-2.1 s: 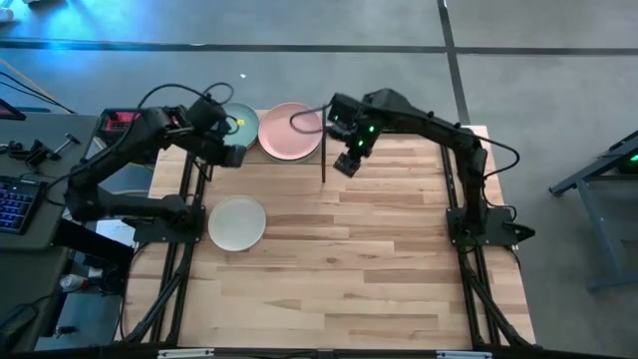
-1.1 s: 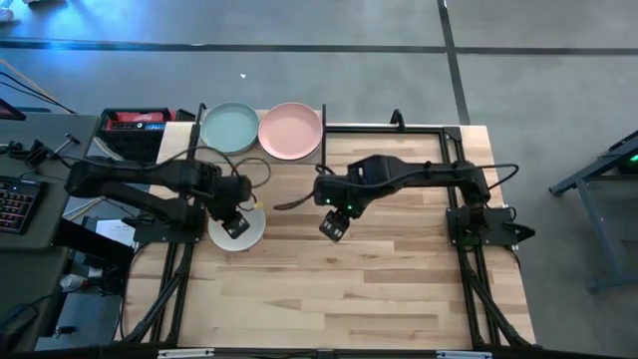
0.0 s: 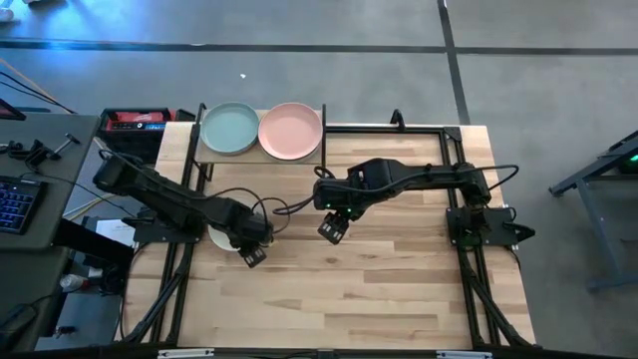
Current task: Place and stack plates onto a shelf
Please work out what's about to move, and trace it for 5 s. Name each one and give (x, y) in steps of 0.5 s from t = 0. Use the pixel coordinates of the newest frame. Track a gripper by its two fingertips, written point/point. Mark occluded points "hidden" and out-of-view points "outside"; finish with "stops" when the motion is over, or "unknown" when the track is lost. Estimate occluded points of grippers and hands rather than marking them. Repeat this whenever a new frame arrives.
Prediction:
white plate: (236, 222) (235, 224) (231, 225) (232, 216) (232, 208) (235, 187) (236, 168) (231, 143) (225, 125) stops
robot's left gripper: (248, 247)/(250, 251) (247, 247)/(249, 250) (247, 250)/(247, 250) (244, 254)/(244, 255) (236, 237)/(236, 237) (240, 217)/(240, 217) (242, 202)/(242, 202) (239, 172)/(239, 172) (226, 150)/(226, 150) (228, 146)/(228, 146) (234, 149)/(234, 149)
robot's right gripper: (332, 224)/(340, 213) (332, 224)/(340, 214) (332, 224)/(340, 214) (332, 222)/(339, 211) (331, 220)/(339, 209) (330, 215)/(339, 205) (330, 212)/(339, 202) (330, 203)/(339, 193) (331, 189)/(339, 179) (333, 183)/(340, 173) (333, 183)/(340, 173)

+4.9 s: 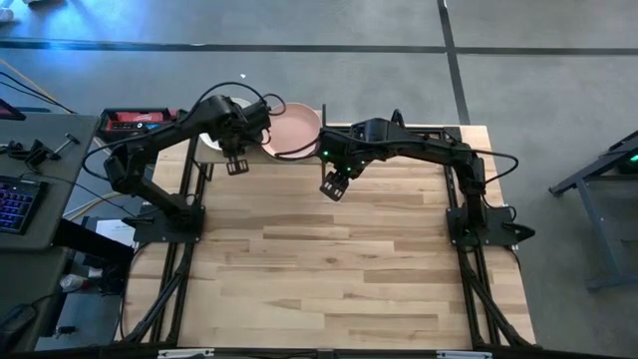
robot's left gripper: (234, 149)/(234, 149) (234, 147)/(235, 150) (233, 140)/(234, 146) (234, 129)/(237, 135) (238, 134)/(240, 139) (234, 132)/(237, 137) (251, 144)/(253, 149) (258, 173)/(258, 179) (256, 211)/(255, 217) (247, 219)/(244, 225) (248, 214)/(246, 220)
robot's right gripper: (333, 183)/(340, 173) (333, 183)/(340, 173) (333, 183)/(340, 173) (333, 183)/(340, 173) (333, 182)/(340, 172) (333, 181)/(340, 171) (319, 184)/(325, 173) (294, 199)/(297, 188) (281, 202)/(282, 189) (277, 196)/(279, 182) (271, 191)/(272, 178)

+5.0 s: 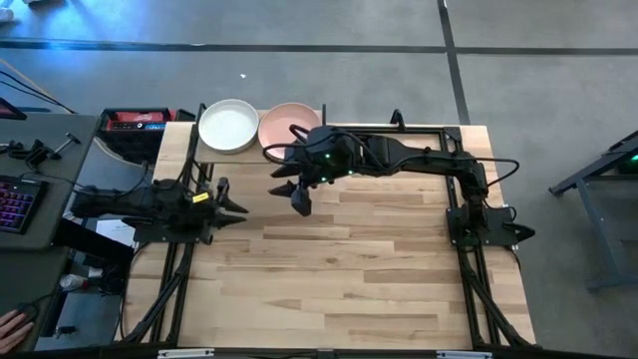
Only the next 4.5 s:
robot's right gripper: (271, 191)/(272, 178) (273, 179)/(274, 165) (342, 152)/(344, 134) (417, 136)/(419, 118) (443, 152)/(444, 136) (423, 188)/(421, 174) (412, 204)/(410, 192) (403, 209)/(402, 197) stops

